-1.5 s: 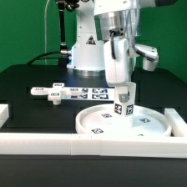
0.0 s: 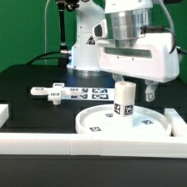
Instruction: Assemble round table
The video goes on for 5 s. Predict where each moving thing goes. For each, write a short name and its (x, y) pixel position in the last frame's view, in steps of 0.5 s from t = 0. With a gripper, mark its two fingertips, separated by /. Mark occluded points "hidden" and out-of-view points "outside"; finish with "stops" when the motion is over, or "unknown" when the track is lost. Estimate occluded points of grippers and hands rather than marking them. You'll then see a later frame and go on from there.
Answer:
gripper: (125, 94)/(147, 99) (122, 93)/(152, 96) (113, 96)/(144, 93) (92, 89)/(121, 85) (92, 89)/(121, 85) (69, 82)/(97, 78) (65, 81)/(92, 77) (47, 77)/(73, 73) (43, 78)/(68, 75) (42, 80)/(65, 77) (50, 85)/(70, 81)

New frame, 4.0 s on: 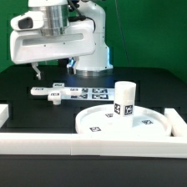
white cross-shaped table base: (57, 93) (57, 93) (57, 93) (57, 93) (57, 93) (57, 93) (56, 93) (56, 93) (56, 93) (56, 92) (60, 84)
gripper: (43, 78)/(68, 75) (42, 80)/(65, 77) (50, 85)/(70, 81) (49, 87)/(70, 82) (48, 88)/(68, 83) (47, 90)/(68, 85) (47, 93)/(67, 87) (46, 93)/(66, 88) (45, 94)/(65, 88) (48, 94)/(62, 90) (50, 87)/(65, 83)

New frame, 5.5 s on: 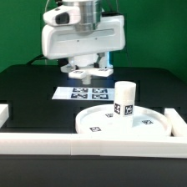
white cross-shaped table base: (87, 72) (98, 73) (110, 63) (116, 59) (119, 61) (123, 65) (125, 69) (125, 72) (124, 76) (124, 78) (124, 78)
gripper: (76, 74)/(92, 71) (88, 73)/(105, 71) (99, 65)/(116, 62) (103, 60)/(121, 57) (120, 60)/(137, 58) (119, 63)/(136, 61) (116, 68)/(134, 66) (117, 72)/(134, 69) (116, 77)/(133, 74) (115, 78)/(132, 75) (115, 78)/(132, 75)

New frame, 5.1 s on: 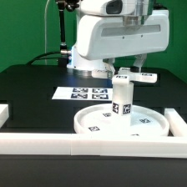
gripper: (115, 78)/(132, 75) (112, 78)/(131, 76) (116, 78)/(138, 78) (118, 77)/(136, 79) (121, 77)/(131, 80) (124, 76)/(127, 81) (125, 68)/(132, 74) (126, 63)/(135, 68) (122, 62)/(147, 65) (117, 64)/(149, 63) (122, 65)/(152, 62)

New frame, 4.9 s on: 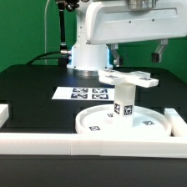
gripper: (122, 65)/(153, 62) (122, 66)/(148, 62) (126, 68)/(138, 63) (128, 70)/(130, 65) (128, 79)/(126, 72) (127, 84)/(125, 77) (125, 83)/(125, 78) (120, 83)/(128, 79) (117, 82)/(134, 79) (115, 82)/(136, 80) (115, 81)/(137, 82)

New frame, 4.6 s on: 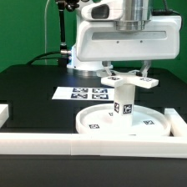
gripper: (115, 82)/(136, 81) (115, 81)/(137, 82) (118, 81)/(134, 84) (120, 81)/(132, 84) (124, 81)/(127, 84) (129, 80)/(120, 84) (129, 74)/(118, 79) (130, 66)/(120, 69) (123, 68)/(138, 70) (118, 69)/(143, 69) (115, 68)/(149, 65)

